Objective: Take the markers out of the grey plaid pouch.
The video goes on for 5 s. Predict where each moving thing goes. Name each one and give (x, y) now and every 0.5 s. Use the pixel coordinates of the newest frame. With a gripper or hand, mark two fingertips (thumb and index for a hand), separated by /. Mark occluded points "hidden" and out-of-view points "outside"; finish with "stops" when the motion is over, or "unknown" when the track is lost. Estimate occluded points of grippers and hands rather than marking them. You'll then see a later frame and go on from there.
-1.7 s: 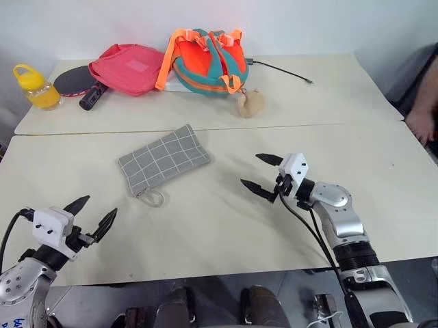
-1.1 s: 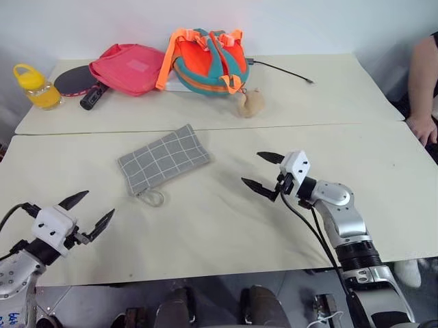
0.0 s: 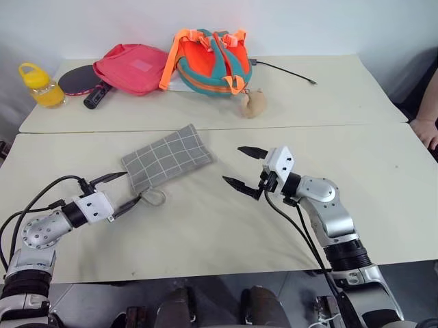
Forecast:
grey plaid pouch: (167, 160) (170, 158) (175, 158) (192, 169) (198, 170) (202, 170) (205, 169) (208, 172) (208, 174) stops
left gripper: (128, 172)/(142, 195) (136, 176)/(144, 189) (144, 179)/(146, 183) (149, 178)/(152, 183) (153, 172)/(159, 183) (154, 167)/(165, 184) (155, 161)/(170, 184) (153, 165)/(168, 188) (151, 171)/(165, 194) (155, 177)/(165, 194) (162, 183)/(167, 191)
right gripper: (237, 148)/(222, 176) (236, 162)/(224, 190) (233, 169)/(225, 199) (221, 156)/(218, 191) (223, 163)/(222, 189) (228, 164)/(227, 180) (232, 165)/(231, 171) (233, 168)/(233, 175) (232, 171)/(233, 177) (232, 173)/(233, 179) (231, 175)/(233, 182)

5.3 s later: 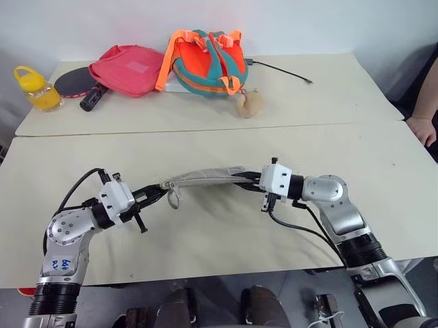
grey plaid pouch: (207, 177) (212, 163) (216, 154) (228, 161) (222, 163) (214, 162) (217, 165) (219, 168) (225, 172) (227, 175) (250, 178)
left gripper: (166, 185)/(168, 189) (170, 161)/(172, 165) (181, 152)/(183, 157) (196, 168)/(196, 174) (190, 166)/(188, 174) (175, 165)/(175, 172) (177, 172)/(177, 178) (182, 175)/(182, 182) (190, 179)/(189, 187) (192, 182)/(191, 189) (211, 194)/(213, 197)
right gripper: (231, 175)/(233, 183) (232, 150)/(225, 175) (220, 170)/(214, 194) (213, 186)/(210, 195) (244, 175)/(242, 179) (261, 169)/(259, 174) (252, 142)/(248, 153) (217, 164)/(216, 170) (218, 174)/(218, 178) (219, 171)/(218, 180) (234, 179)/(233, 187)
human hand on the right: (428, 146)/(423, 145) (433, 149)/(428, 148) stops

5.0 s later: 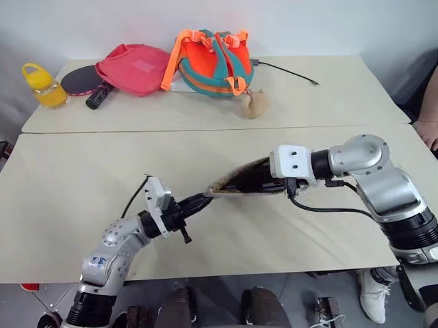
grey plaid pouch: (250, 178) (263, 187) (263, 187) (241, 174) (233, 171) (234, 171) (236, 171) (239, 172) (245, 175) (251, 180) (256, 184)
black marker with red cap: hidden hidden hidden (251, 178) (243, 141) (281, 151) (293, 161) (296, 161) hidden hidden hidden
left gripper: (211, 194)/(213, 197) (227, 200)/(229, 202) (227, 199)/(229, 202) (204, 178)/(205, 181) (193, 179)/(194, 182) (193, 180)/(194, 183) (195, 181)/(196, 184) (198, 182)/(200, 185) (206, 185)/(207, 188) (216, 191)/(217, 194) (224, 195)/(224, 198)
right gripper: (234, 179)/(233, 187) (240, 187)/(242, 193) (238, 189)/(240, 193) (244, 175)/(244, 180) (247, 137)/(245, 149) (276, 149)/(276, 155) (289, 159)/(294, 170) (273, 122)/(271, 136) (251, 146)/(250, 152) (246, 169)/(247, 175) (242, 187)/(244, 194)

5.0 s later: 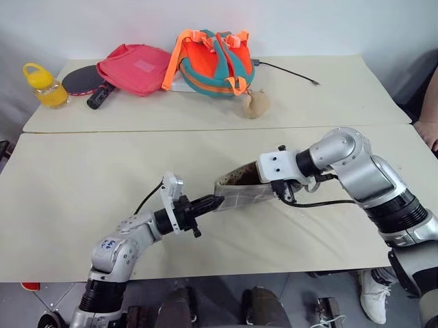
grey plaid pouch: (256, 184) (261, 187) (259, 184) (258, 184) (257, 184) (256, 184) (255, 185) (254, 186) (252, 184) (248, 178) (188, 142)
green highlighter: hidden hidden hidden hidden hidden hidden hidden hidden hidden (256, 168) (261, 120)
left gripper: (224, 195)/(224, 198) (227, 200)/(228, 203) (226, 199)/(227, 202) (226, 198)/(227, 201) (225, 198)/(226, 201) (225, 197)/(226, 200) (226, 197)/(226, 200) (226, 198)/(227, 200) (224, 196)/(226, 199) (222, 192)/(223, 195) (155, 157)/(156, 161)
right gripper: (242, 187)/(244, 194) (240, 186)/(246, 200) (240, 184)/(246, 197) (238, 185)/(243, 196) (236, 186)/(239, 194) (235, 187)/(238, 194) (235, 187)/(240, 196) (235, 188)/(239, 197) (239, 182)/(241, 190) (248, 164)/(248, 175) (260, 111)/(256, 129)

